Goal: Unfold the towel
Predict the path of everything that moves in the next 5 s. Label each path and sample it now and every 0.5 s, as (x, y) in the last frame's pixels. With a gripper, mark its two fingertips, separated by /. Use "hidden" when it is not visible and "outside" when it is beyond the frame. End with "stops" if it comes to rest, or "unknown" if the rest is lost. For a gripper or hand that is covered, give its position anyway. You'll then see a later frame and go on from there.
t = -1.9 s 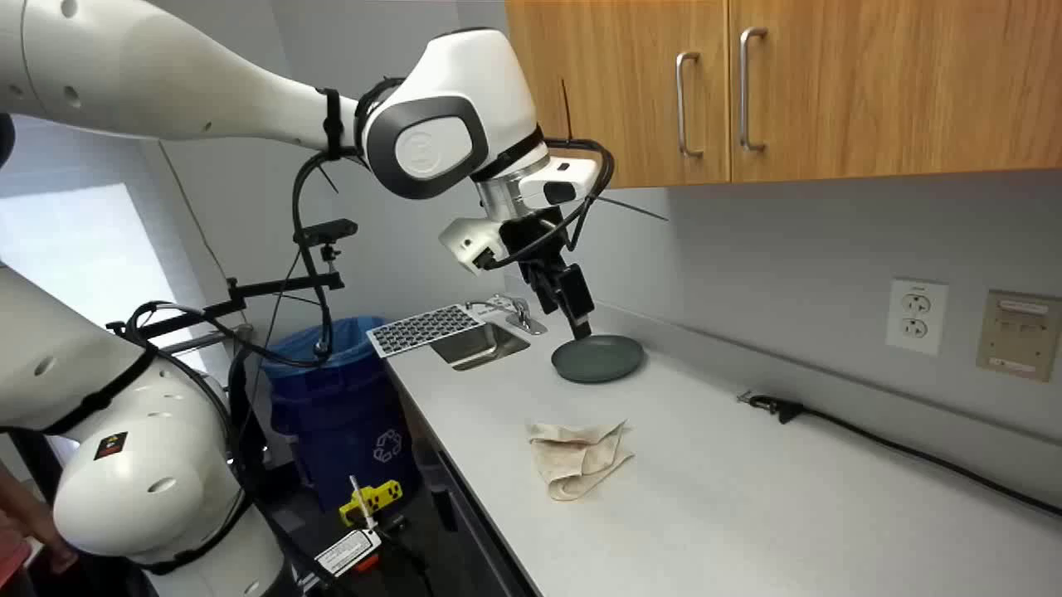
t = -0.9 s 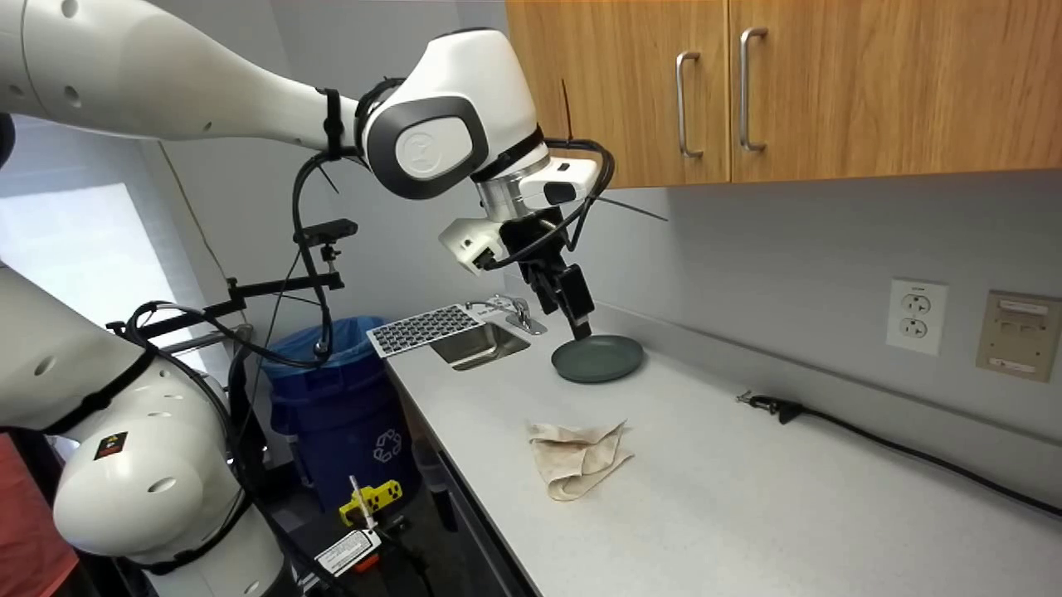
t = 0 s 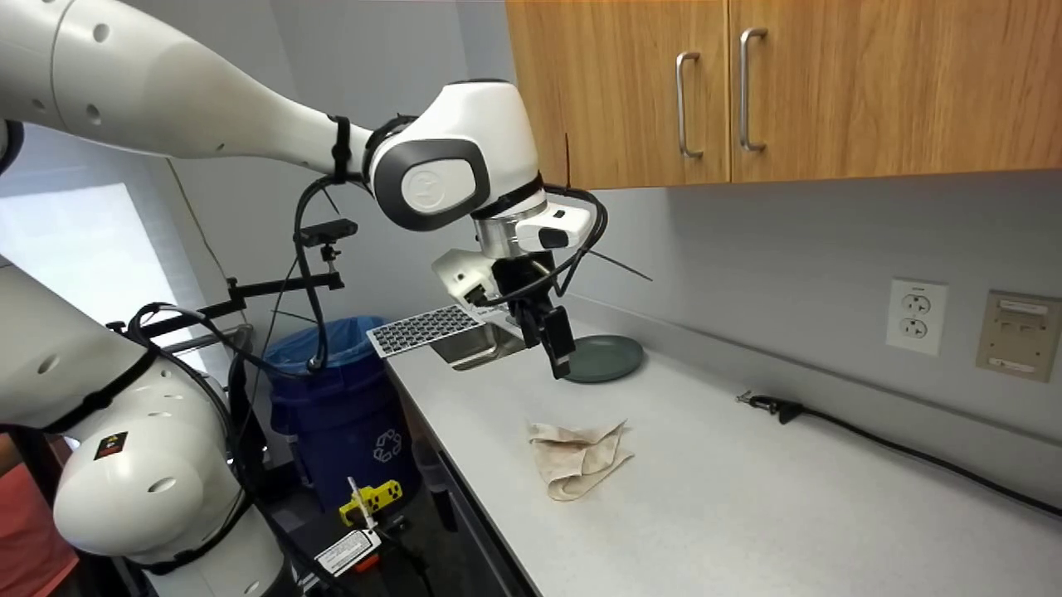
gripper: (562, 375)/(535, 348) (533, 399)/(508, 371) (533, 400)/(509, 372) (531, 402)/(505, 376) (541, 404)/(514, 382) (541, 407)/(517, 383) (542, 406)/(518, 383) (562, 390)/(537, 368) (582, 394)/(558, 373) (602, 399)/(578, 376) (619, 417)/(595, 391)

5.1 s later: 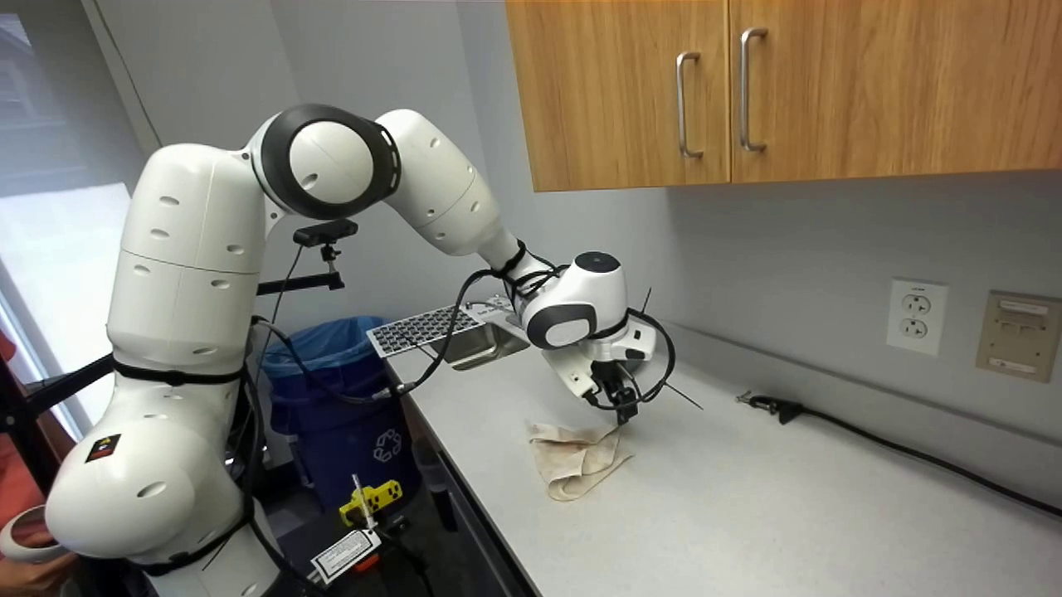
beige towel: (577, 458) (577, 458) (577, 458) (577, 458) (577, 458) (577, 458) (578, 453) (582, 431) (569, 383) (544, 371) (561, 385)
gripper: (622, 422)/(597, 395) (617, 433)/(593, 406) (626, 433)/(599, 407) (622, 431)/(595, 407) (620, 434)/(593, 410) (614, 431)/(599, 417) (608, 423)/(608, 422) (585, 373)/(585, 372) (540, 327)/(539, 326) (525, 311)/(525, 311) (582, 346)/(582, 345)

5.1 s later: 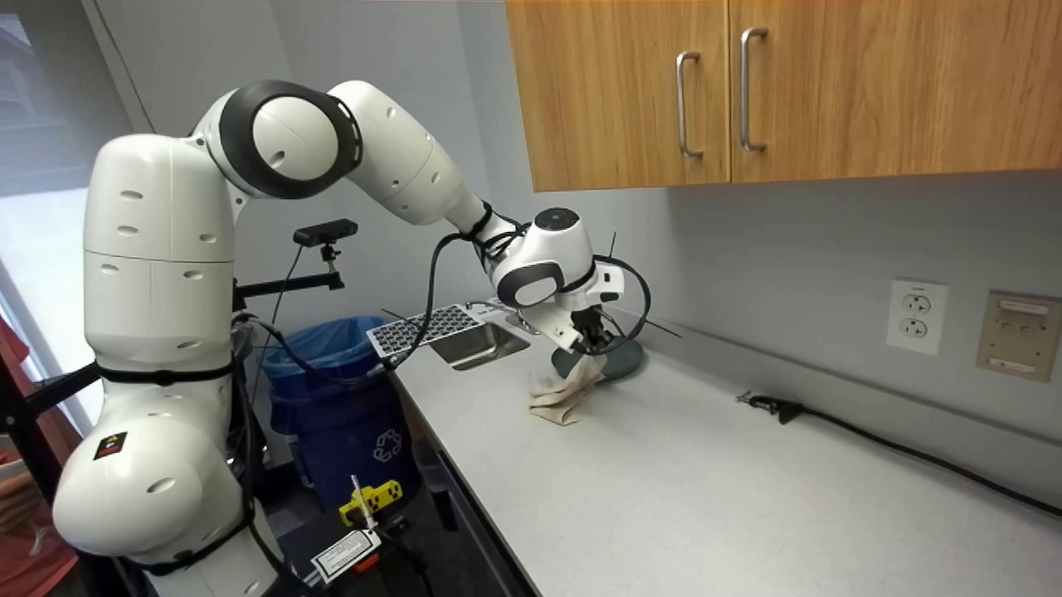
beige towel: (566, 390) (600, 400) (639, 425) (648, 443) stops
gripper: (594, 353)/(594, 352) (633, 365)/(633, 365) (665, 413)/(664, 412) (652, 416)/(640, 399) (617, 407)/(601, 379) (606, 403)/(591, 375) (602, 409)/(589, 380) (602, 445)/(600, 409) (598, 448)/(600, 411) (603, 449)/(605, 414) (610, 446)/(611, 425)

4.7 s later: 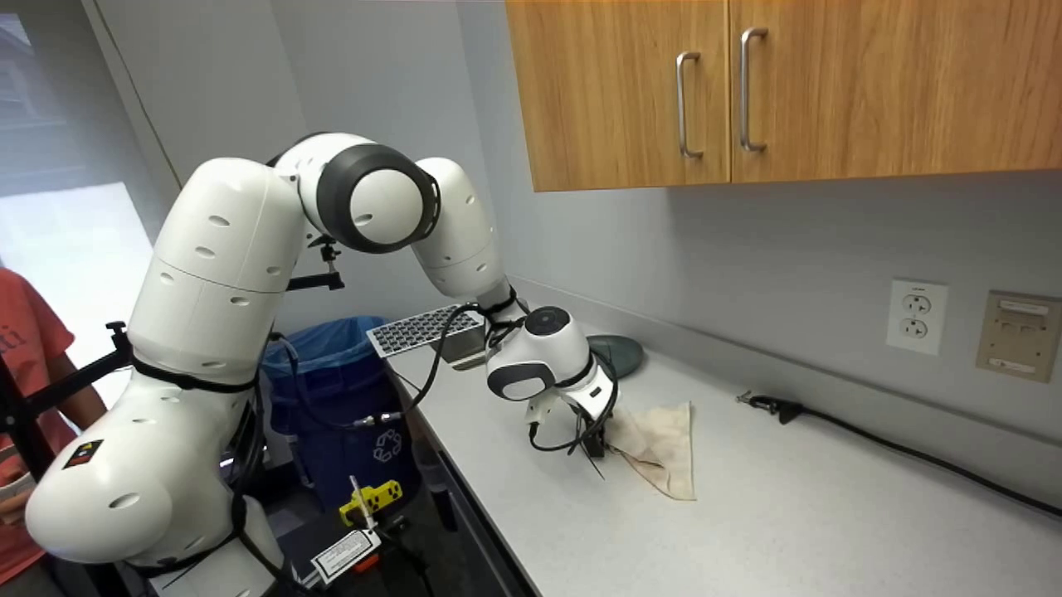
gripper: (605, 450)/(607, 417) (614, 440)/(615, 429) (616, 440)/(616, 421) (614, 442)/(614, 410) (614, 434)/(613, 423) (615, 430)/(615, 429) (615, 419)/(615, 417) (610, 435)/(607, 415) (603, 441)/(599, 407) (580, 429)/(579, 395) (590, 433)/(589, 398)

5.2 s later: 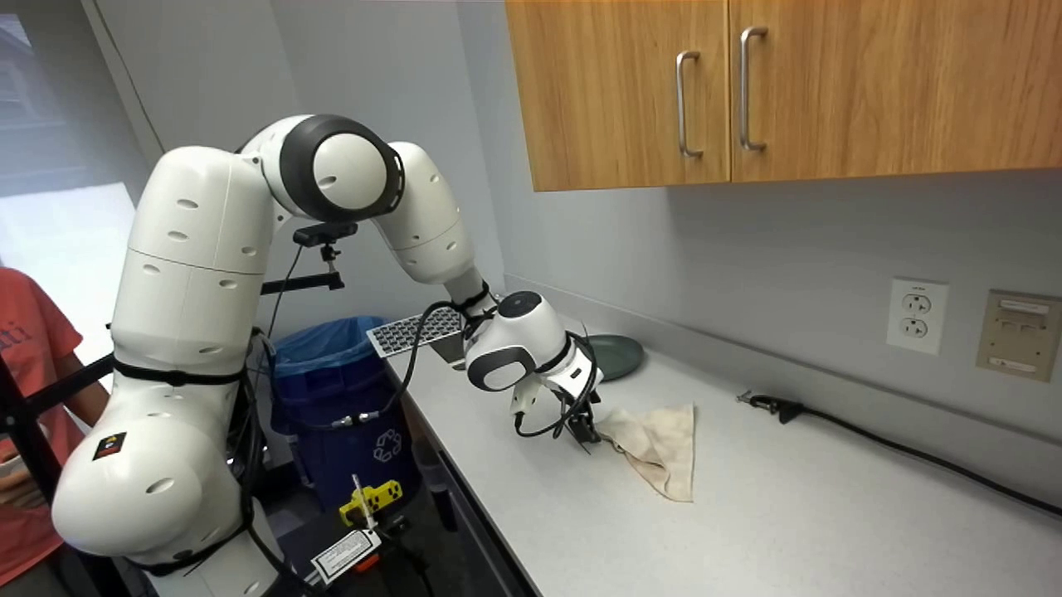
gripper: (595, 439)/(595, 403) (601, 442)/(602, 416) (610, 446)/(610, 432) (600, 456)/(602, 422) (596, 451)/(598, 421) (601, 443)/(601, 434) (605, 439)/(605, 438) (609, 405)/(609, 404) (604, 387)/(604, 386) (585, 431)/(585, 430) (568, 458)/(568, 457)

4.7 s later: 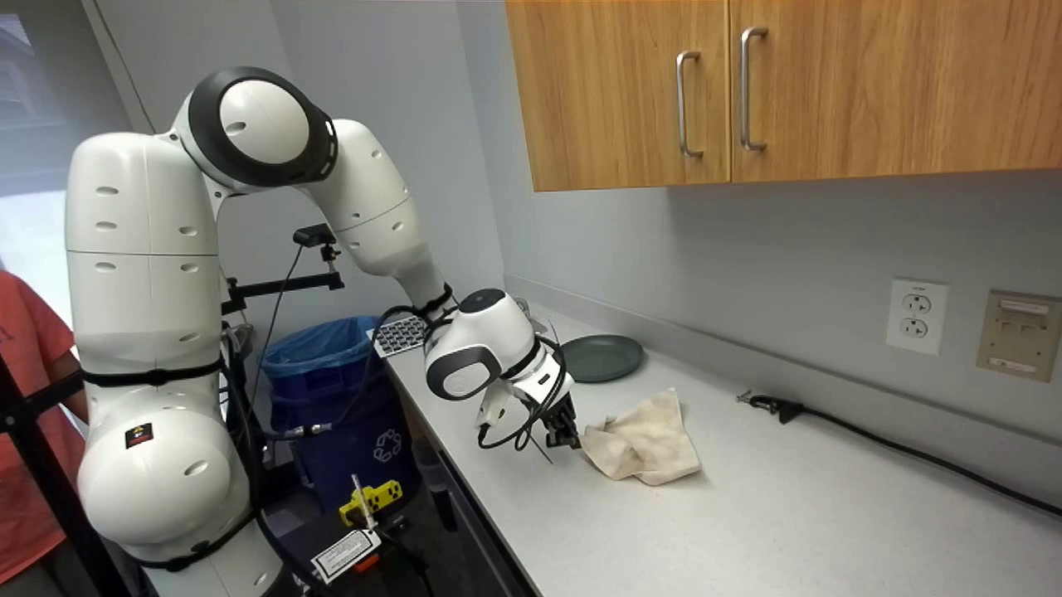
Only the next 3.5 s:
gripper: (577, 446)/(577, 444) (565, 461)/(565, 460) (556, 482)/(558, 460) (560, 484)/(562, 446) (571, 442)/(559, 409) (577, 381)/(554, 359) (573, 352)/(546, 335) (572, 354)/(546, 337)

